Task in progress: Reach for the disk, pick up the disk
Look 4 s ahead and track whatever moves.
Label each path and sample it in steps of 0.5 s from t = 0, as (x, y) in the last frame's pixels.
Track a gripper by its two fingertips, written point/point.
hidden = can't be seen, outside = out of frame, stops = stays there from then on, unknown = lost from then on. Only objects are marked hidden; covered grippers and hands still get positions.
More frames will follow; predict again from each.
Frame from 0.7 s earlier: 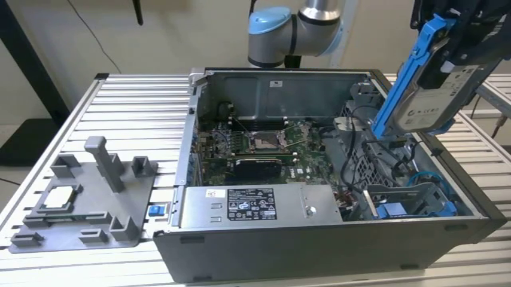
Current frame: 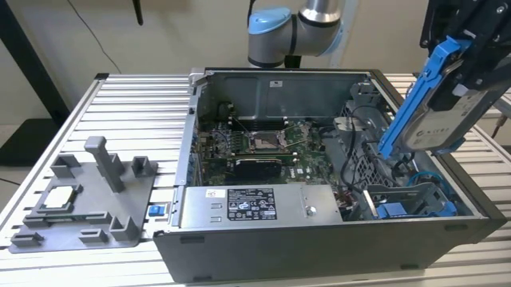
hard disk in blue caddy: (452, 100) (452, 107) (453, 113) (457, 118) (461, 123) (465, 129) (464, 137) (462, 143) (459, 148)
gripper: (432, 102)/(432, 102) (433, 110)/(433, 110) (432, 114)/(432, 114) (436, 118)/(436, 118) (442, 124)/(442, 124) (446, 130)/(446, 130) (446, 138)/(446, 138) (443, 144)/(443, 144) (440, 148)/(440, 148)

